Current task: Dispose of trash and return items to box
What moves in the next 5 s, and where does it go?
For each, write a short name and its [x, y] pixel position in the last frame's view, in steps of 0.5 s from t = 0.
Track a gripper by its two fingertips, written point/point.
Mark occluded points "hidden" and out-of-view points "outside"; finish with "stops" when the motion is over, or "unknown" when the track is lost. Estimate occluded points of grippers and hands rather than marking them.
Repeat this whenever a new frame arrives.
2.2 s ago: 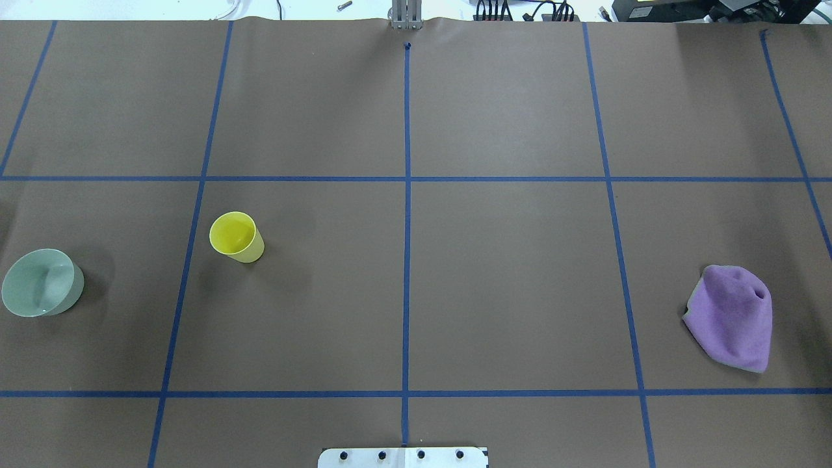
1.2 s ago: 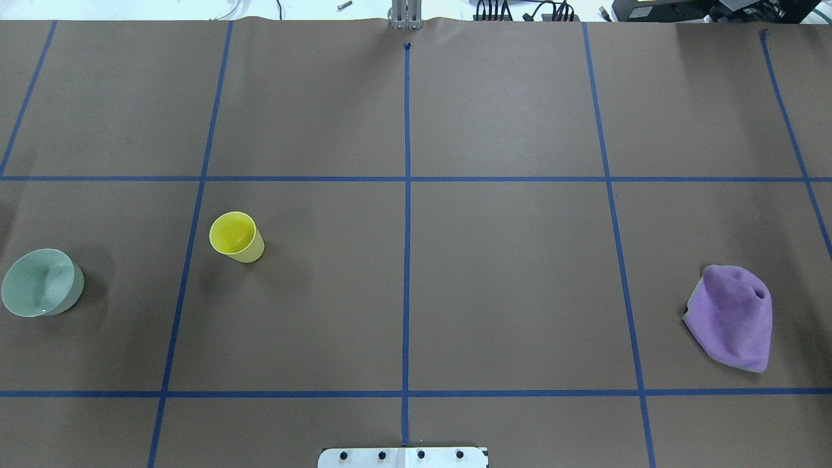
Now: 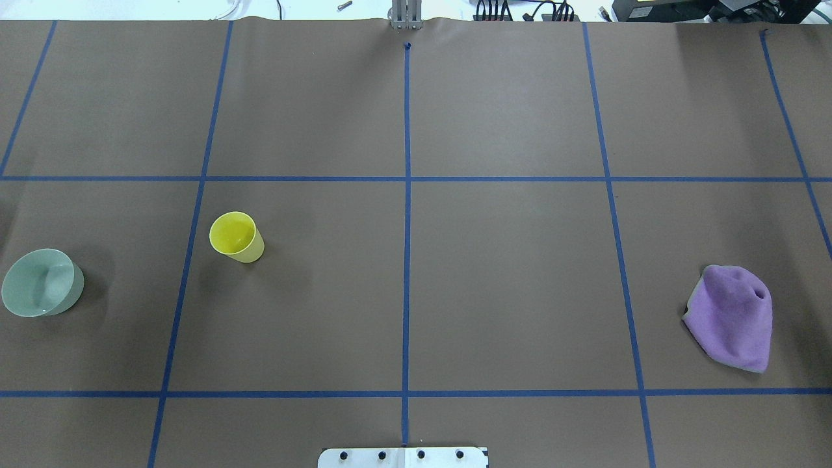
pale green bowl: [43, 282] [43, 282] [43, 282] [43, 282] [43, 282] [43, 281] [49, 276] [40, 256] [9, 229] hidden hidden
left gripper: outside outside outside outside [33, 270]/[0, 292] [32, 270]/[5, 285] [29, 267]/[19, 275] [33, 265]/[27, 270] outside outside outside

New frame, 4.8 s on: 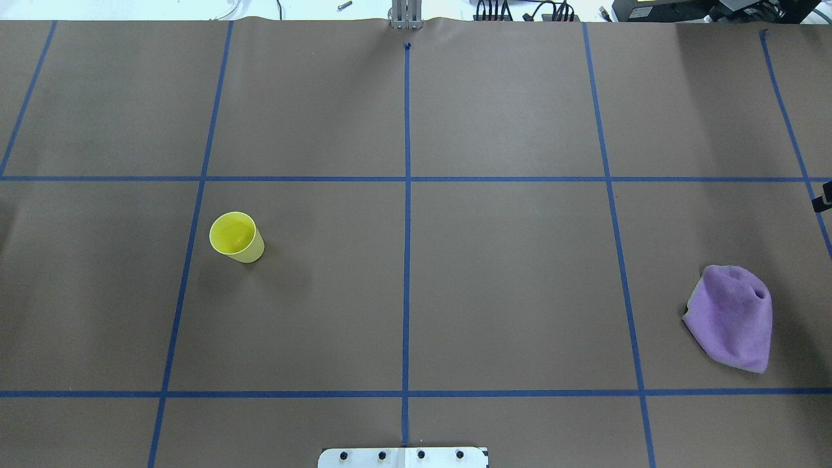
purple cloth: [732, 317] [732, 317] [732, 317] [732, 317] [732, 317] [734, 314] [740, 304] [747, 293] [751, 286] hidden hidden
left gripper: outside outside outside outside outside outside outside outside [124, 175]/[76, 194] [190, 211]/[143, 227] [237, 241]/[194, 254]
right gripper: [814, 207]/[831, 211] [792, 215]/[826, 219] [770, 223]/[820, 227] [753, 242]/[806, 246] [737, 264]/[789, 268] [730, 278]/[778, 282] [746, 274]/[778, 277] [761, 270]/[778, 273] [772, 266]/[779, 269] outside outside

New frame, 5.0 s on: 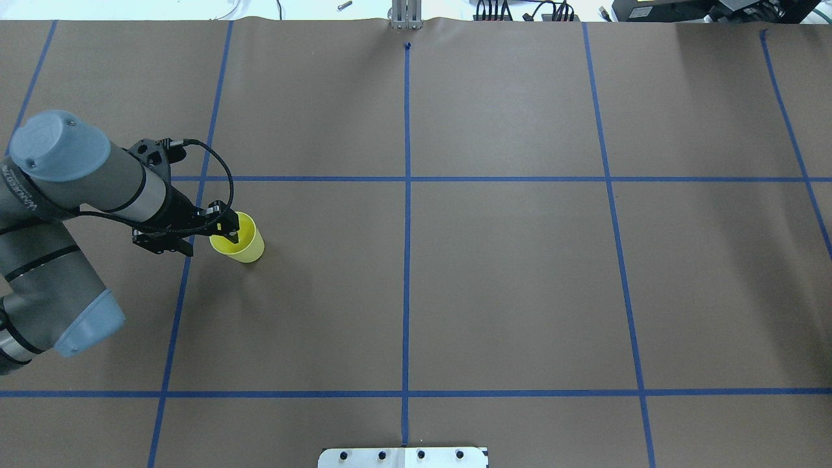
yellow cup: [237, 237] [232, 232] [209, 207] hidden hidden hidden hidden hidden hidden hidden hidden
left gripper: [238, 241]/[192, 254] [222, 245]/[207, 250] [190, 211]/[185, 214] outside outside outside outside outside outside outside outside

